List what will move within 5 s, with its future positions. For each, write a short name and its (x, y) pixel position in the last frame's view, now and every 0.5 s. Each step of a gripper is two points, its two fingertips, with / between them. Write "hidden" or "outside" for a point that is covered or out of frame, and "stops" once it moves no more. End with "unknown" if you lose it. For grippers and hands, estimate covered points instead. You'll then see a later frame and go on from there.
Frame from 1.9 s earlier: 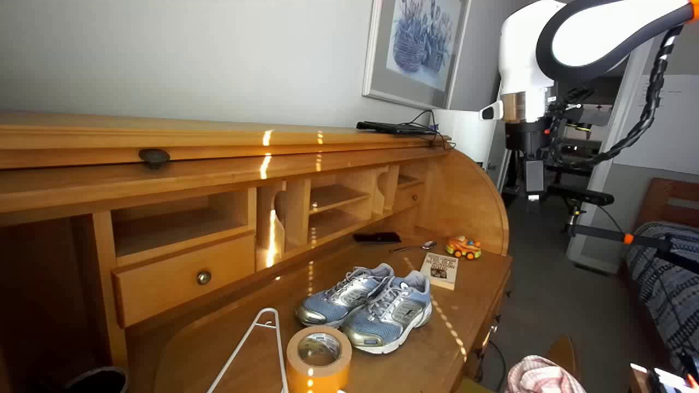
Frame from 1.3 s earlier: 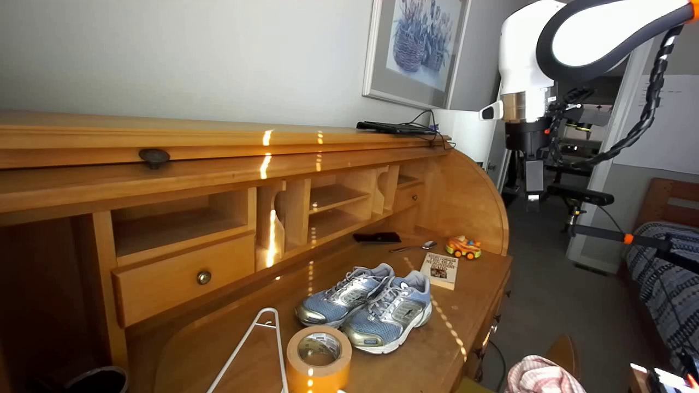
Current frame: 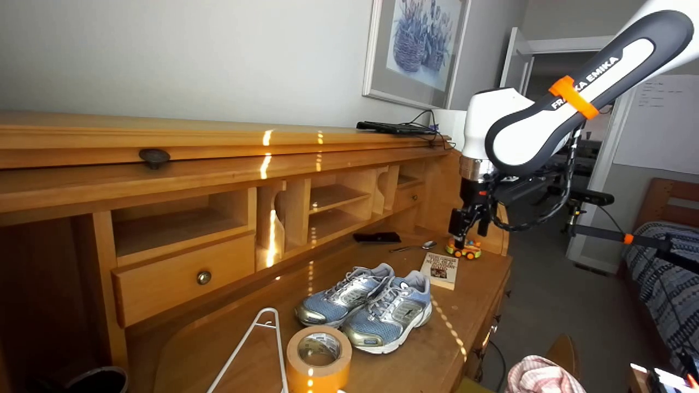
gripper: (481, 235)/(461, 247) (475, 234)/(452, 244) (462, 253)/(434, 257) (448, 263)/(416, 262) (439, 269)/(406, 266) (430, 277)/(395, 272) (420, 282)/(385, 275) (412, 289)/(378, 282) (402, 298)/(378, 293) (391, 291)/(380, 288) (387, 283)/(380, 281)

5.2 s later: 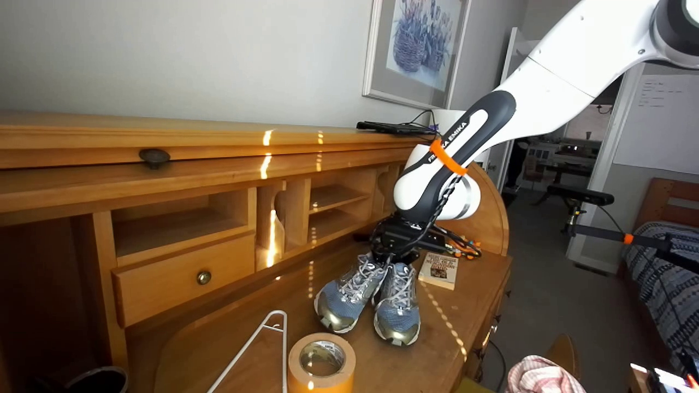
blue and silver sneaker: (349, 294) (369, 313) (388, 332) (406, 350) (396, 356) (386, 360) (383, 360) stops
blue and silver sneaker: (398, 303) (411, 313) (424, 322) (435, 331) (428, 338) (419, 339) (416, 338) (413, 335) stops
gripper: (387, 276)/(381, 274) (396, 273)/(390, 273) (407, 292)/(402, 294) (395, 311)/(391, 315) (381, 322)/(378, 326) (371, 325)/(368, 330) (370, 324)/(356, 340) (366, 305)/(345, 324) (357, 293)/(341, 306) (373, 249)/(351, 260) (423, 216)/(401, 227)

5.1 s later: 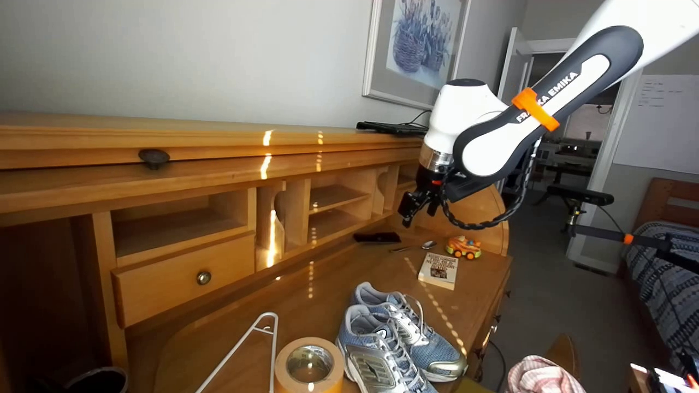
paperback book: (439, 271) (439, 271) (439, 271) (439, 271) (439, 271) (439, 271) (439, 271) (439, 271) (446, 271) (453, 271) (455, 271)
gripper: (430, 214)/(407, 225) (458, 220)/(436, 232) (459, 232)/(440, 245) (448, 244)/(429, 256) (441, 252)/(421, 263) (439, 258)/(419, 268) (437, 263)/(416, 272) (437, 266)/(420, 272) (432, 270)/(429, 272) (442, 275)/(437, 277) (453, 276)/(433, 282)

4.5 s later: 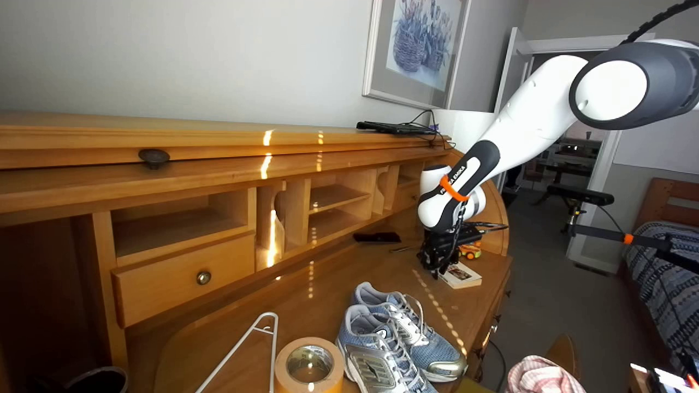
paperback book: (453, 271) (455, 271) (457, 271) (457, 271) (457, 271) (457, 271) (458, 272) (463, 276) (467, 279) (469, 280) (472, 282)
gripper: (443, 275)/(437, 277) (453, 276)/(433, 282) (451, 261)/(432, 267) (456, 253)/(452, 254) (464, 263)/(464, 263) (473, 274)/(472, 274) (477, 278)/(476, 278) (484, 284)/(484, 284) (488, 286)/(487, 286) (489, 287)/(489, 287) (495, 289)/(495, 290)

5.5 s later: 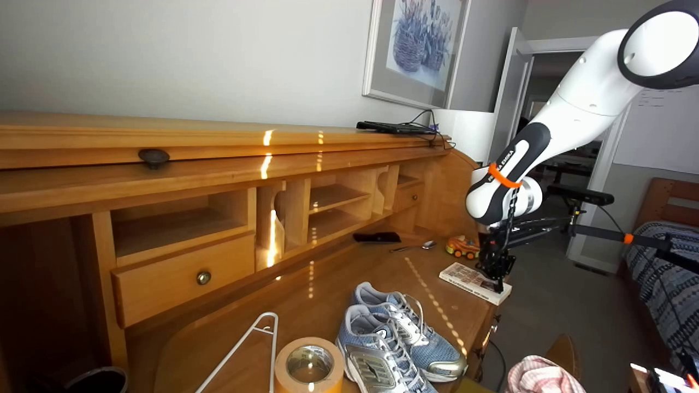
gripper: (500, 289)/(500, 289) (500, 287)/(499, 287) (496, 279)/(483, 283) (504, 274)/(483, 288) (515, 281)/(501, 303) (514, 276)/(507, 303) (514, 275)/(508, 303) (513, 280)/(505, 308) (507, 280)/(499, 308) (504, 279)/(495, 306) (502, 289)/(498, 303)

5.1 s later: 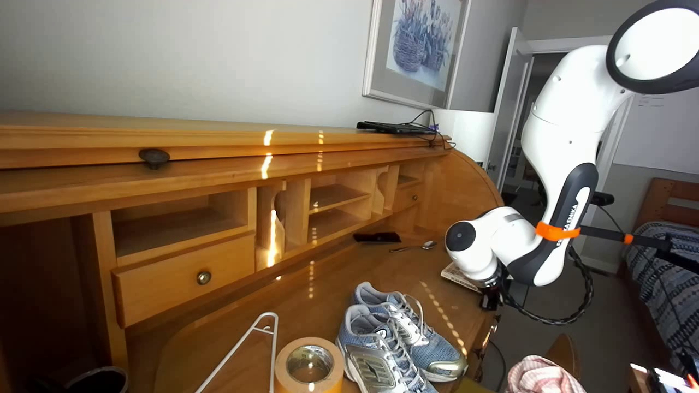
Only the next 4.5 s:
paperback book: (476, 282) (467, 279) (458, 277) (450, 275) (444, 276) (443, 284) (443, 284) (444, 284) (447, 285) (455, 288)
gripper: (502, 290)/(498, 302) (502, 292)/(500, 299) (488, 286)/(485, 294) (474, 277)/(471, 285) (466, 270)/(464, 278) (469, 269)/(466, 279) (470, 262)/(454, 280) (465, 271)/(451, 279) (463, 287)/(462, 287) (475, 289)/(475, 290)

